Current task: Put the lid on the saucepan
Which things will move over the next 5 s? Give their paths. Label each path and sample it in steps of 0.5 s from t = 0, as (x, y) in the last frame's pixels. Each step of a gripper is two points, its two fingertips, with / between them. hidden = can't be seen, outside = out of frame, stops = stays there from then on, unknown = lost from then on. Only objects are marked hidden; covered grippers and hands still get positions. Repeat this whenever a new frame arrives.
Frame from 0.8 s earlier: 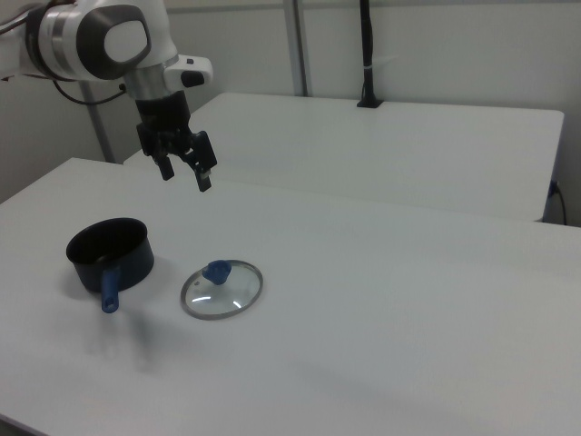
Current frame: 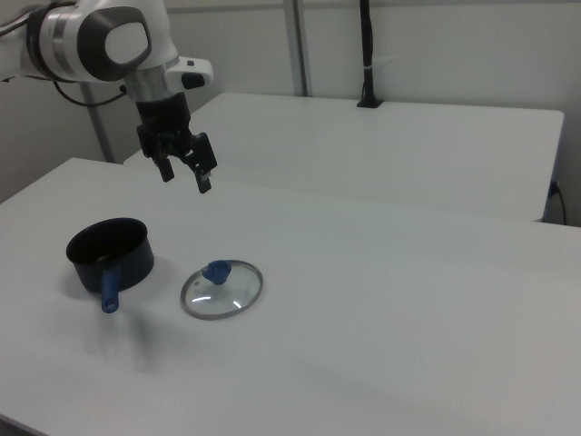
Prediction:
glass lid with blue knob: (221, 288) (221, 288) (221, 288) (221, 288) (222, 287) (222, 286) (195, 267) (157, 241) (125, 220) (115, 227) (105, 234)
gripper: (206, 191)/(173, 181) (208, 194)/(173, 185) (227, 227)/(190, 220) (231, 263)/(195, 257) (235, 276)/(201, 270) (231, 278)/(208, 274) (231, 252)/(209, 249) (169, 207)/(148, 204) (127, 211)/(106, 209) (117, 223)/(97, 220) (111, 224)/(90, 221)

